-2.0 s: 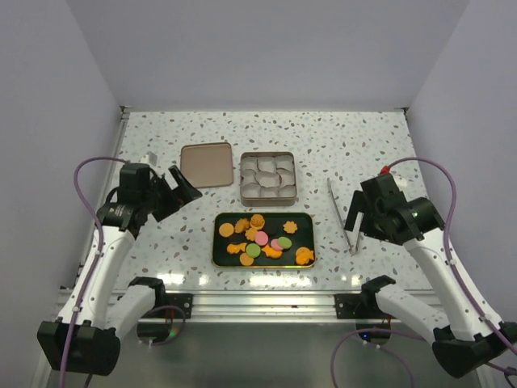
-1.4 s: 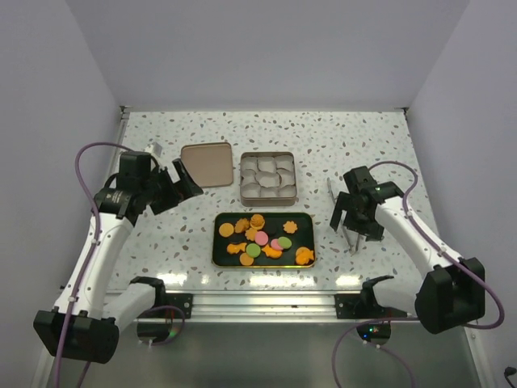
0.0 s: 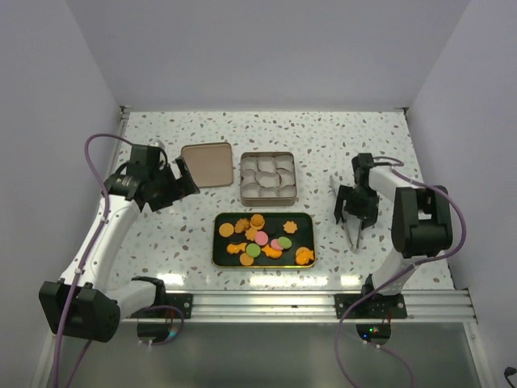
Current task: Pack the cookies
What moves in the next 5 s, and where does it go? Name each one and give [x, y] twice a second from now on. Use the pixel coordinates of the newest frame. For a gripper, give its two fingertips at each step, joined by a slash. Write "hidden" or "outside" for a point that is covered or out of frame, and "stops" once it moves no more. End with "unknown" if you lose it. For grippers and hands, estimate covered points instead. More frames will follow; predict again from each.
metal tongs: [349, 214] [334, 204] [337, 189] [323, 213] [309, 231] [307, 231] [305, 233] [301, 239] [298, 241] [289, 219] [273, 178]
robot's left gripper: [172, 203]/[198, 191] [169, 207]/[196, 195] [168, 206]/[194, 195] [165, 217]/[192, 205] [164, 225]/[191, 214] [159, 226]/[187, 217] [157, 229]/[186, 220] [156, 229]/[185, 220] [155, 229]/[184, 220] stops
robot's right gripper: [338, 223]/[360, 228] [329, 215]/[344, 217] [331, 195]/[347, 198] [321, 225]/[335, 227] [305, 238]/[319, 237] [302, 238]/[316, 236] [304, 245]/[318, 243] [298, 249]/[313, 247] [297, 250]/[308, 247] [286, 221]/[297, 219] [275, 185]/[285, 183]

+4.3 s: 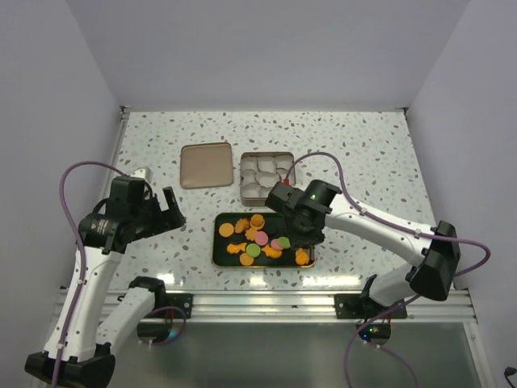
metal tongs: [298, 240] [279, 195] [274, 174] [271, 169] [272, 168] [272, 167] [270, 189] [272, 221] [269, 228] [266, 231] [263, 226]
robot's left gripper: [154, 229]/[184, 220] [154, 228]/[184, 219] [152, 226]/[182, 217] [153, 223]/[184, 215] [154, 220]/[185, 214] [154, 220]/[185, 214] [151, 218]/[182, 212] [153, 223]/[183, 216] [152, 225]/[183, 218] [150, 230]/[181, 223] [150, 230]/[181, 223]
robot's right gripper: [298, 247]/[309, 244] [271, 196]/[282, 194] [278, 177]/[289, 175] [271, 180]/[280, 177] [272, 174]/[282, 172] [269, 175]/[283, 172] [271, 173]/[285, 171] [275, 234]/[291, 230] [266, 238]/[281, 234] [262, 239]/[275, 235] [261, 236]/[271, 233]

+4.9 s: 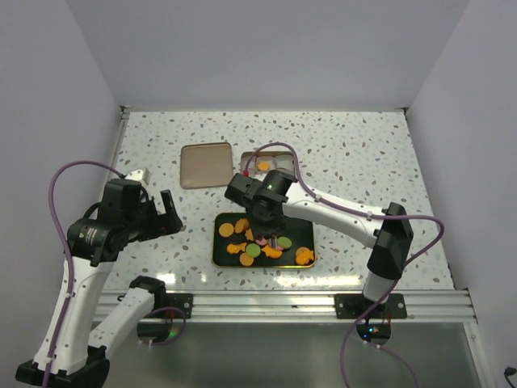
metal tongs: [264, 230] [257, 198] [274, 165] [286, 163] [292, 163] [291, 164] [291, 163] [281, 174] [265, 202] [253, 230] [253, 236]
robot's left gripper: [150, 230]/[181, 223] [150, 230]/[181, 223] [149, 229]/[180, 222] [148, 228]/[179, 221] [147, 228]/[179, 220] [148, 228]/[179, 220] [148, 227]/[179, 219] [146, 226]/[178, 218] [134, 226]/[166, 215] [136, 231]/[168, 220] [138, 231]/[170, 221]
robot's right gripper: [262, 237]/[272, 234] [250, 216]/[261, 213] [273, 172]/[283, 171] [290, 171]/[300, 170] [291, 173]/[301, 172] [289, 172]/[299, 171] [287, 169]/[300, 168] [284, 166]/[297, 165] [257, 228]/[270, 225] [251, 240]/[263, 237] [251, 244]/[263, 242]

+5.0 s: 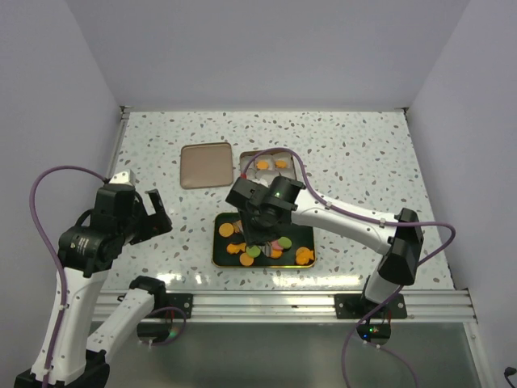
metal tongs: [253, 237] [251, 239] [253, 209] [260, 177] [263, 167] [259, 168] [258, 168] [264, 169] [256, 205] [241, 238] [240, 241]
small orange cookie: [240, 227] [238, 226] [239, 191] [249, 158] hidden [251, 163] stops
robot's left gripper: [138, 232]/[170, 221] [138, 232]/[170, 221] [139, 231]/[171, 221] [134, 215]/[167, 206] [131, 216]/[165, 207] [128, 224]/[161, 216] [129, 223]/[162, 216] stops
robot's right gripper: [251, 245]/[263, 242] [251, 248]/[261, 246] [252, 235]/[259, 233] [263, 180]/[271, 179] [264, 176]/[271, 175] [258, 178]/[265, 177] [253, 179]/[265, 177] [256, 173]/[268, 172] [254, 223]/[267, 219] [239, 248]/[252, 243] [238, 252]/[252, 246]

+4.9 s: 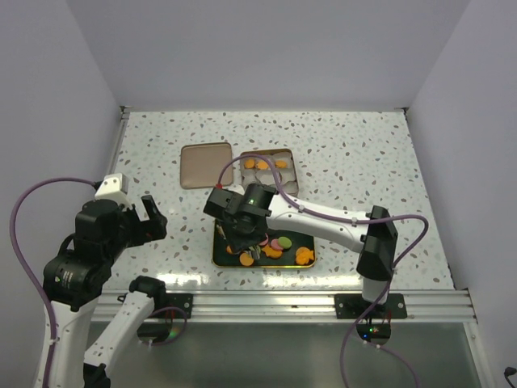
metal tongs: [240, 240] [238, 243] [232, 231] [253, 191] [264, 175] [260, 172] [260, 175] [260, 175] [273, 170] [280, 205] [276, 224]
round orange biscuit: [226, 230] hidden hidden hidden [251, 165] [250, 165] [251, 169] stops
robot's right gripper: [238, 250]/[252, 244] [237, 254]/[251, 247] [234, 247]/[244, 241] [253, 194]/[263, 192] [265, 183]/[275, 181] [261, 180]/[270, 178] [258, 185]/[270, 183] [257, 185]/[271, 183] [271, 178]/[287, 177] [280, 227]/[296, 225] [272, 231]/[288, 228]

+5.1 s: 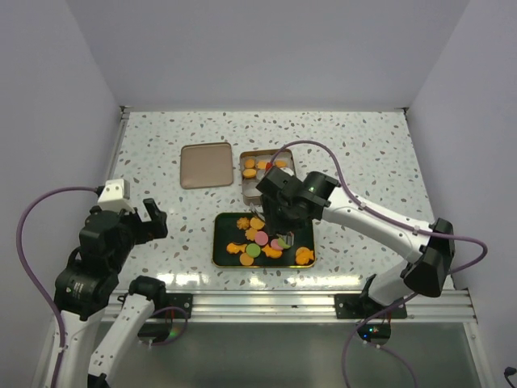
metal tongs: [273, 224] [278, 230] [284, 238] [285, 244] [288, 247] [283, 232] [278, 189] [273, 177] [273, 176] [275, 191] [282, 226]
robot's right gripper: [270, 232]/[286, 229] [278, 239]/[293, 235] [285, 247]/[300, 243] [281, 252]/[296, 247] [289, 256]/[302, 252] [284, 243]/[294, 239] [280, 198]/[290, 195] [275, 189]/[284, 186] [270, 185]/[284, 181] [277, 191]/[292, 187] [280, 236]/[295, 231]

